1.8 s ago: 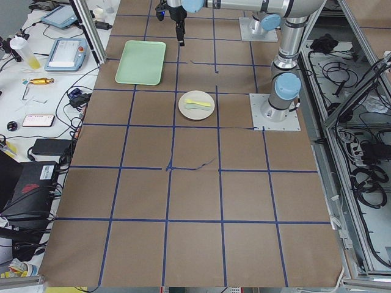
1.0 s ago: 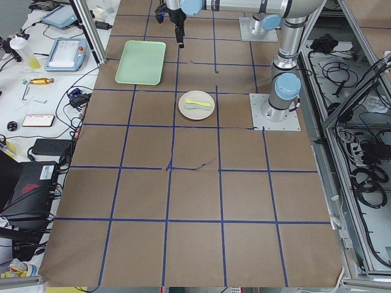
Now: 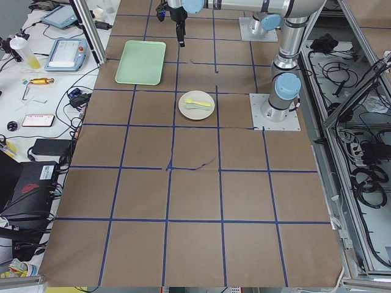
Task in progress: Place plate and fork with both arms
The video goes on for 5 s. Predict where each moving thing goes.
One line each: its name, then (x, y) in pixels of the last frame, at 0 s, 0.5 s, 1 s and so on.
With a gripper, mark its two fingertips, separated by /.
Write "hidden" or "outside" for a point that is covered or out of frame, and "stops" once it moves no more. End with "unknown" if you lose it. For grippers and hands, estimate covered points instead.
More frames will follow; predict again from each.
robot's left gripper: (183, 47)/(184, 36) (184, 47)/(184, 36) (184, 53)/(184, 42) (181, 79)/(180, 66) (186, 107)/(185, 93) (193, 119)/(192, 105) (198, 123)/(197, 109) (200, 124)/(200, 112) (200, 123)/(200, 117) (194, 122)/(194, 118) (188, 116)/(188, 116)
robot's right gripper: (187, 3)/outside (186, 5)/outside (186, 7)/outside (186, 9)/(184, 0) (186, 9)/(184, 1) stops

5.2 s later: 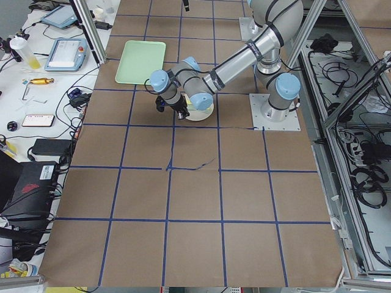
cream round plate: (196, 105) (196, 105) (196, 105) (196, 105) (195, 105) (194, 104) (192, 102) (184, 93) (171, 82) (154, 71) (139, 61)
robot's left gripper: (188, 115)/(188, 115) (192, 120)/(192, 114) (195, 123)/(195, 112) (199, 124)/(199, 112) (196, 123)/(196, 118) (192, 121)/(192, 118) (189, 116)/(189, 116) (184, 112)/(184, 111) (166, 90)/(166, 89) (150, 73)/(150, 72) (144, 71)/(144, 70)

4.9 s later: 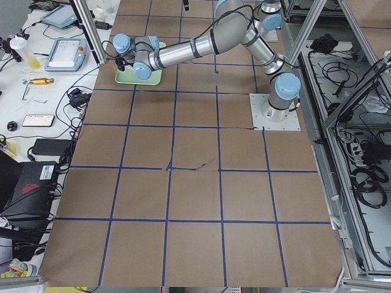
robot's left gripper: (143, 71)/(143, 70) (146, 70)/(146, 70) (146, 70)/(145, 65) (148, 81)/(148, 69) (155, 84)/(154, 72) (159, 85)/(157, 73) (158, 86)/(157, 75) (160, 87)/(158, 76) stops
robot's right gripper: (187, 11)/(185, 3) (186, 11)/(184, 3) (186, 11)/(184, 3) (176, 15)/(175, 7) (158, 30)/(158, 23) (145, 44)/(146, 39) (141, 55)/(143, 51) (142, 56)/(143, 52) (142, 57)/(143, 53) (145, 60)/(146, 56) (149, 60)/(149, 57)

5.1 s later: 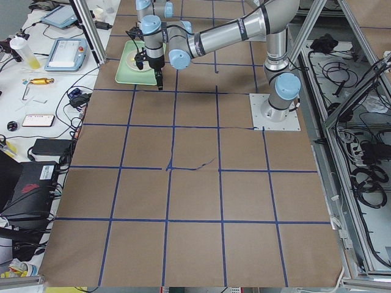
yellow plastic fork: (142, 58) (142, 58) (142, 58) (142, 58) (142, 58) (142, 58) (142, 58) (142, 52) (141, 44) (140, 36) (140, 35)
robot's left gripper: (161, 90)/(159, 79) (161, 90)/(159, 79) (161, 90)/(159, 78) (162, 90)/(160, 79) (164, 92)/(162, 81) (163, 94)/(161, 83) (163, 94)/(161, 83) (164, 95)/(162, 84) (164, 95)/(162, 84) (164, 96)/(162, 85) (166, 98)/(164, 87)
robot's right gripper: (149, 61)/(150, 57) (150, 61)/(150, 57) (148, 60)/(148, 56) (147, 60)/(147, 56) (147, 60)/(147, 57) (147, 61)/(147, 58) (147, 60)/(147, 59) (147, 58)/(147, 58) (146, 53)/(146, 52) (146, 40)/(147, 39) (144, 37)/(144, 35)

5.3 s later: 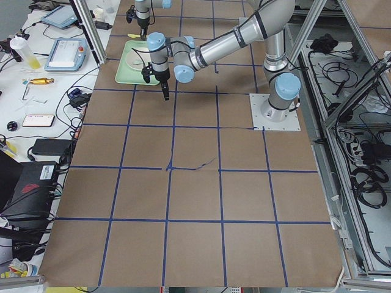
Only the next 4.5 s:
yellow plastic fork: (140, 36) (144, 44) stops
robot's left gripper: (167, 100)/(165, 89) (168, 101)/(165, 90) (167, 102)/(164, 91) (170, 94)/(167, 82) (170, 75)/(167, 63) (173, 65)/(170, 53) (171, 62)/(169, 50) (174, 52)/(174, 40) (179, 51)/(180, 39) (179, 52)/(180, 40)
robot's right gripper: (145, 39)/(145, 38) (149, 46)/(149, 45) (150, 44)/(151, 36) (157, 31)/(157, 21) (171, 12)/(170, 3) outside outside stops

